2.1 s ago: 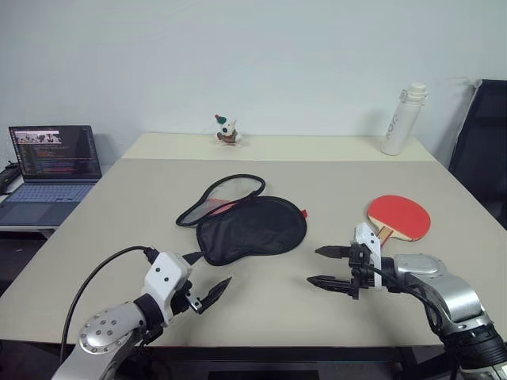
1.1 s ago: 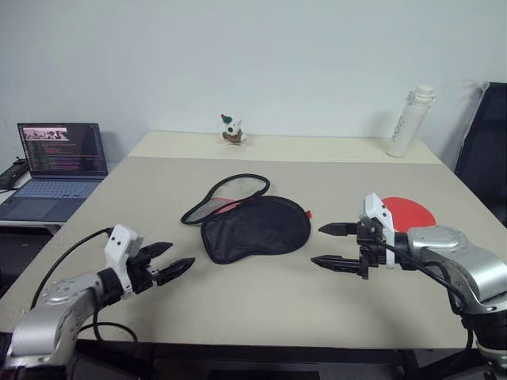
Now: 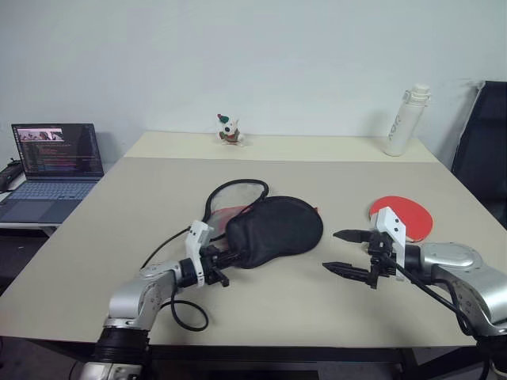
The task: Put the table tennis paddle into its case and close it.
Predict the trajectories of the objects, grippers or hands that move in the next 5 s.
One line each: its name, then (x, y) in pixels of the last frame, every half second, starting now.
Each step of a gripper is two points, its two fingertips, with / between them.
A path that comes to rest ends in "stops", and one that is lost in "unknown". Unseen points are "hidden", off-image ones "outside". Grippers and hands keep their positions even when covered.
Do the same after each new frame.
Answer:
black and red paddle case: (263, 223) (292, 222) (292, 230) (292, 230) (292, 229) (296, 229) (299, 231) (297, 226) (300, 226) stops
left gripper: (242, 253)/(246, 254) (293, 249)/(297, 250) (273, 262)/(287, 280) (243, 265)/(255, 286) (228, 257)/(240, 278) (225, 251)/(238, 272) (225, 248)/(237, 270) (226, 247)/(237, 269) (229, 243)/(240, 266) (234, 238)/(245, 262) (239, 232)/(248, 257)
right gripper: (333, 234)/(322, 264) (347, 226)/(336, 253) (353, 226)/(338, 249) (339, 245)/(327, 258) (311, 251)/(307, 258) (304, 249)/(306, 253) (323, 248)/(324, 252) (326, 240)/(327, 244) (341, 229)/(341, 232) (366, 214)/(360, 219) (382, 228)/(367, 235)

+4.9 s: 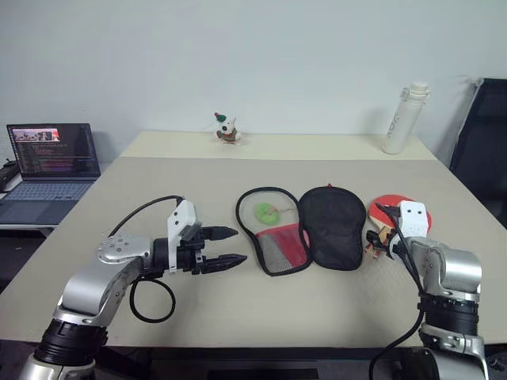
black and red paddle case: (301, 229) (301, 229) (299, 229) (292, 232) (290, 232) (288, 232) (288, 232) (288, 232) (288, 232) (294, 230) (323, 222)
red table tennis paddle: (396, 222) (396, 222) (395, 217) (402, 206) (353, 212) (322, 215) (320, 219) stops
left gripper: (238, 232)/(248, 257) (240, 230)/(248, 256) (238, 234)/(247, 259) (236, 233)/(245, 259) (233, 232)/(242, 258) (231, 232)/(240, 257) (230, 232)/(240, 257) (224, 235)/(231, 253) (216, 242)/(218, 245) (245, 233)/(246, 236) (316, 184)/(318, 187)
right gripper: (382, 228)/(367, 235) (383, 230)/(368, 236) (387, 228)/(379, 230) (403, 217)/(395, 220) (360, 226)/(351, 229) (333, 232)/(324, 234) (329, 234)/(315, 239) (331, 224)/(310, 237) (335, 203)/(320, 224) (337, 204)/(324, 227) (356, 203)/(342, 225)

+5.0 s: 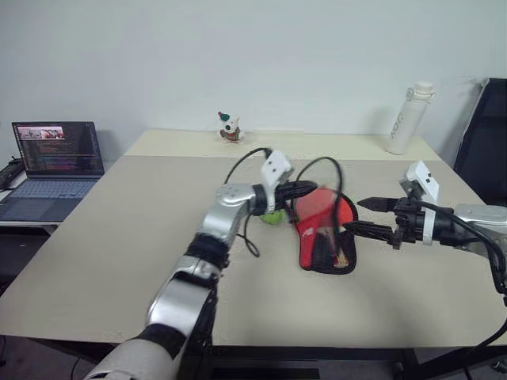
black and red paddle case: (323, 222) (319, 228) (326, 229) (319, 228) (307, 227) (292, 247) (287, 265) (284, 281) stops
red table tennis paddle: (321, 220) (321, 220) (321, 220) (321, 220) (307, 222) (292, 238) (287, 254) (284, 268) stops
green plush ring zipper charm: (266, 214) (266, 214) (266, 214) (266, 214) (257, 215) (243, 220) (237, 226) (232, 230) stops
left gripper: (316, 184)/(318, 187) (292, 192)/(294, 195) (241, 215)/(242, 217) (237, 218)/(238, 220) (223, 250)/(224, 253) (222, 259)/(223, 262) (223, 264)/(224, 266) (223, 268)/(224, 270) (219, 259)/(221, 262) (214, 234)/(225, 247) (219, 215)/(241, 228)
right gripper: (356, 203)/(342, 225) (372, 204)/(352, 214) (340, 231)/(337, 237) (330, 234)/(332, 238) (316, 237)/(318, 241) (300, 255)/(301, 259) (297, 273)/(298, 277) (300, 291)/(302, 294) (331, 283)/(316, 293) (291, 239)/(275, 258) (290, 247)/(273, 269)

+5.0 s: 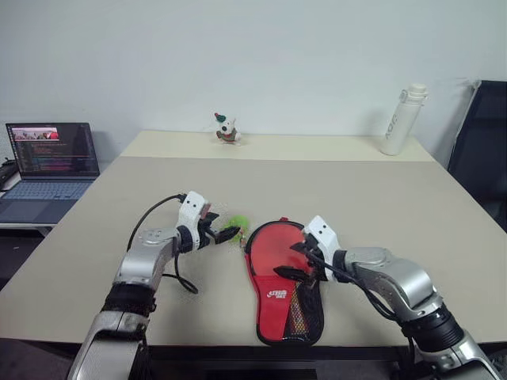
green plush ring zipper charm: (234, 230) (242, 226) (241, 226) (247, 211) (276, 200) (291, 209) (307, 218) (318, 223) stops
left gripper: (219, 215)/(241, 228) (231, 222)/(249, 235) (242, 232)/(244, 234) (246, 216)/(248, 218) (273, 201)/(276, 204) (283, 200)/(291, 205) (293, 199)/(306, 206) (280, 195)/(296, 200) (281, 222)/(291, 232) (281, 248)/(286, 264) (281, 250)/(285, 267)
right gripper: (290, 247)/(273, 269) (285, 245)/(267, 268) (280, 239)/(261, 258) (278, 245)/(259, 264) (272, 251)/(253, 269) (268, 253)/(249, 272) (263, 256)/(244, 275) (271, 252)/(252, 271) (306, 230)/(286, 250) (341, 208)/(321, 229) (334, 224)/(323, 240)

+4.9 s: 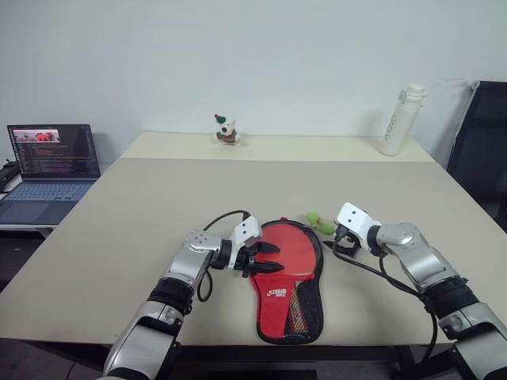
black and red paddle case: (287, 281) (289, 281) (289, 281) (293, 282) (298, 287) (297, 302) (292, 301) (290, 301) (286, 301) stops
red table tennis paddle: (285, 269) (288, 269) (289, 269) (292, 270) (298, 275) (298, 288) (293, 287) (291, 286) (287, 286) stops
green plush ring zipper charm: (320, 222) (323, 222) (328, 226) (358, 268) (363, 321) (362, 364) (332, 367) (326, 368) (322, 367) stops
left gripper: (280, 250)/(284, 267) (284, 249)/(288, 266) (294, 249)/(297, 266) (299, 251)/(303, 267) (305, 252)/(309, 268) (306, 250)/(310, 267) (300, 248)/(305, 264) (254, 251)/(257, 268) (237, 261)/(242, 278) (233, 264)/(238, 281) (233, 264)/(238, 281)
right gripper: (335, 222)/(322, 241) (328, 228)/(324, 235) (335, 234)/(332, 238) (363, 274)/(362, 278) (370, 326)/(369, 332) (373, 356)/(373, 365) (352, 334)/(359, 356) (338, 262)/(334, 275) (332, 245)/(324, 253) (328, 242)/(318, 251) (312, 251)/(312, 256)

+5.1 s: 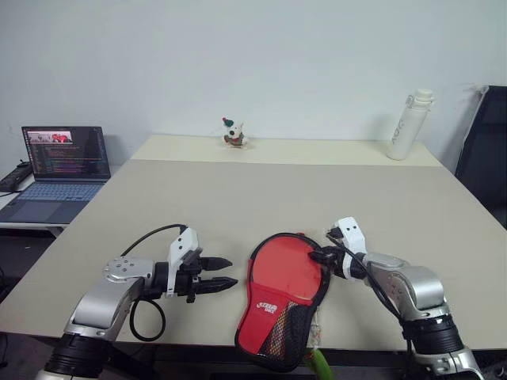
black and red paddle case: (285, 301) (276, 290) (269, 282) (269, 281) (275, 280) (276, 280) (276, 280) (276, 280) (281, 282) stops
red table tennis paddle: (286, 286) (277, 275) (269, 268) (269, 267) (274, 267) (276, 268) (276, 268) (276, 268) (280, 269) stops
green plush ring zipper charm: (320, 366) (326, 339) (329, 321) (328, 319) (335, 320) (337, 320) (337, 319) (344, 314) (339, 341) (333, 371) (318, 378)
left gripper: (233, 264)/(238, 281) (233, 264)/(238, 282) (234, 264)/(239, 282) (239, 262)/(244, 280) (265, 238)/(269, 256) (277, 241)/(280, 258) (280, 249)/(281, 266) (283, 253)/(283, 271) (286, 254)/(287, 272) stops
right gripper: (308, 253)/(311, 257) (297, 238)/(299, 241) (286, 226)/(288, 230) (280, 226)/(282, 230) (315, 223)/(301, 234) (336, 254)/(320, 270) (344, 286)/(331, 306) (346, 297)/(340, 308) (344, 324)/(340, 335) (344, 363)/(340, 371) (334, 373)/(331, 378)

